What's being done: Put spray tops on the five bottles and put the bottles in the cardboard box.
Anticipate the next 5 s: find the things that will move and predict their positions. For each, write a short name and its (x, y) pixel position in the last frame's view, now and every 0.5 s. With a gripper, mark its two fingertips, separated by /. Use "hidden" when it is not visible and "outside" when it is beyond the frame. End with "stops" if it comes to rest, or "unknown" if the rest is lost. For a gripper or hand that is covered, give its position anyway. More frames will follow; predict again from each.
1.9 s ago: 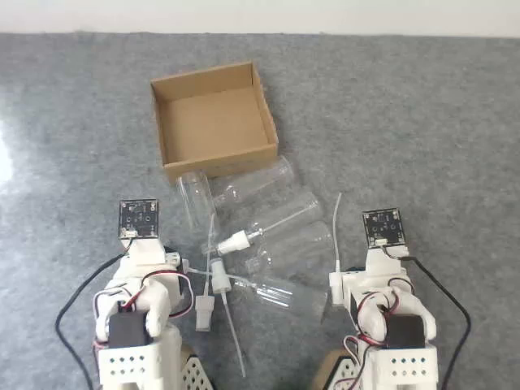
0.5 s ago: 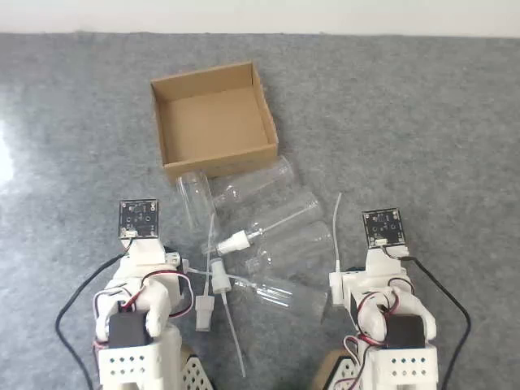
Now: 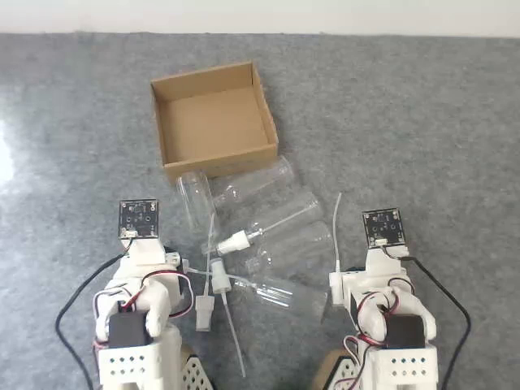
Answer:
right gripper: (357, 273)/(363, 272) (357, 273)/(363, 272) (357, 273)/(363, 272) (357, 273)/(363, 272) (357, 273)/(363, 272) (366, 259)/(372, 258) (379, 236)/(385, 234) (401, 208)/(409, 207) (418, 199)/(427, 198) (414, 187)/(437, 181) (405, 182)/(450, 166)

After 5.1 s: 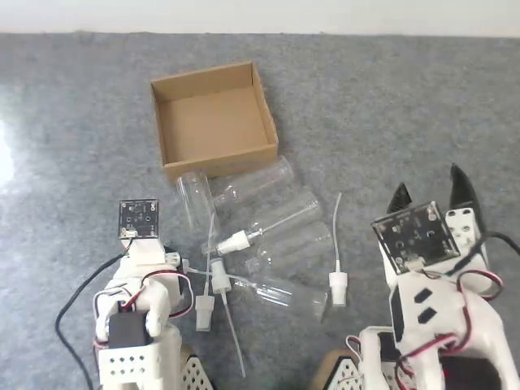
clear plastic bottle: (292, 248) (292, 248) (292, 248) (292, 248) (292, 248) hidden hidden (292, 248) (295, 246) (300, 242) (308, 239)
right gripper: (403, 182)/(453, 163) (394, 167)/(448, 140) (335, 187)/(373, 156) (295, 225)/(318, 195) (281, 257)/(296, 224) (277, 269)/(289, 236) (277, 275)/(287, 242) (281, 273)/(292, 239) (287, 268)/(298, 234) (296, 260)/(312, 226) (302, 255)/(323, 222)

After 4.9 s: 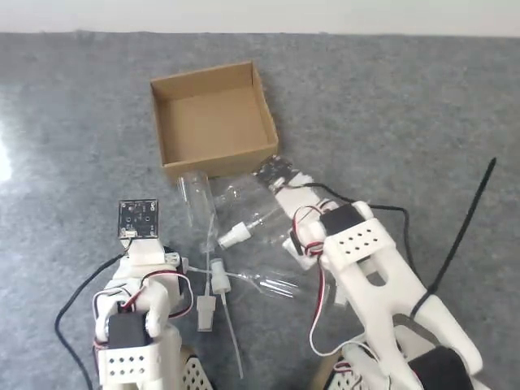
clear bottle with spray top: (270, 213) (270, 213) (270, 213) (270, 214) (271, 216) (271, 217) (271, 215) (271, 217) (270, 212) (268, 207) (267, 202)
right gripper: (301, 255)/(323, 223) (304, 253)/(327, 222) (290, 255)/(308, 222) (291, 256)/(306, 221) (292, 256)/(304, 221) (292, 257)/(302, 220) (284, 260)/(294, 223) (290, 255)/(301, 219) (292, 248)/(306, 214) (295, 242)/(312, 209) (297, 237)/(317, 206)

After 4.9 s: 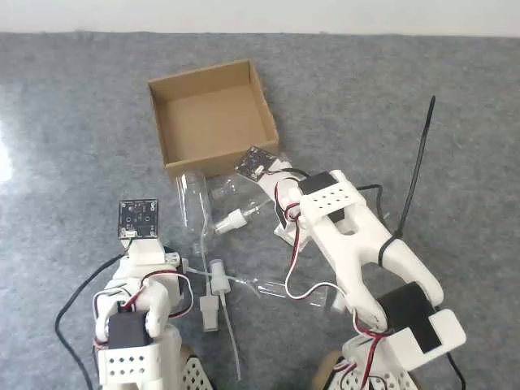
clear bottle with spray top: (267, 202) (267, 202) (267, 203) (270, 208) (270, 208) (271, 207) (272, 210) (274, 223) (277, 234) stops
right gripper: (297, 236)/(317, 206) (297, 237)/(317, 206) (298, 238)/(318, 207) (302, 240)/(318, 208) (307, 241)/(321, 208) (310, 241)/(323, 208) (308, 236)/(326, 206) (303, 235)/(324, 206) stops

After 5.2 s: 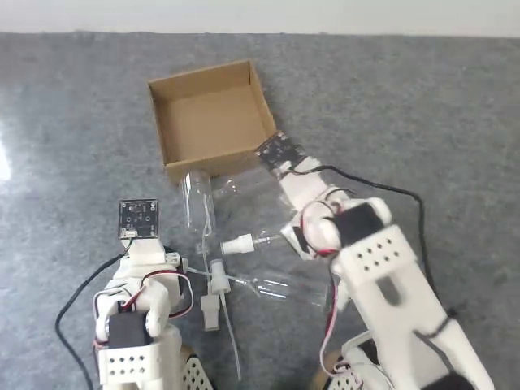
clear plastic bottle: (314, 218) (319, 213) (319, 217) (336, 203) (341, 200) stops
left gripper: (161, 258)/(167, 258) (161, 258)/(167, 258) (162, 258)/(168, 258) (150, 254)/(156, 256) (153, 254)/(159, 257) (160, 256)/(166, 260) (170, 257)/(178, 262) (189, 260)/(199, 266) (180, 262)/(193, 270) (172, 264)/(186, 275) (156, 261)/(174, 269)
right gripper: (304, 232)/(327, 206) (304, 223)/(333, 202) (298, 214)/(330, 197) (314, 195)/(350, 186) (320, 189)/(356, 182) (323, 186)/(358, 181) stops

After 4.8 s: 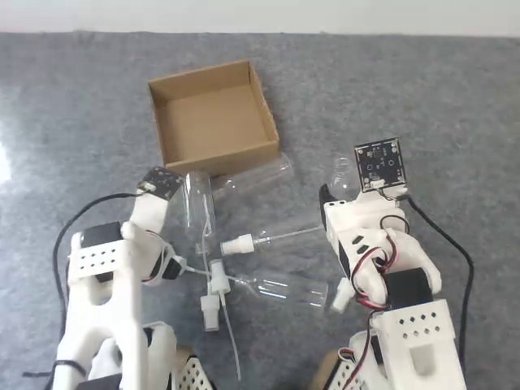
clear plastic bottle: (344, 197) (344, 197) (344, 197) (341, 199) (339, 201) (337, 202) stops
white spray top: (201, 272) (191, 263) (166, 262) (154, 264) (146, 265) (146, 265) (146, 265) (146, 265) (146, 265) (144, 265) (138, 266)
left gripper: (161, 261)/(178, 271) (149, 261)/(167, 267) (128, 260)/(146, 262) (117, 255)/(136, 251) (110, 251)/(129, 242) (109, 248)/(126, 236) (118, 244)/(135, 230) (126, 242)/(143, 229) (128, 242)/(145, 230) (128, 244)/(144, 235) (123, 246)/(139, 238)
right gripper: (325, 184)/(361, 180) (325, 184)/(361, 180) (325, 184)/(361, 180) (320, 187)/(356, 181) (318, 189)/(353, 182) (315, 190)/(351, 182) stops

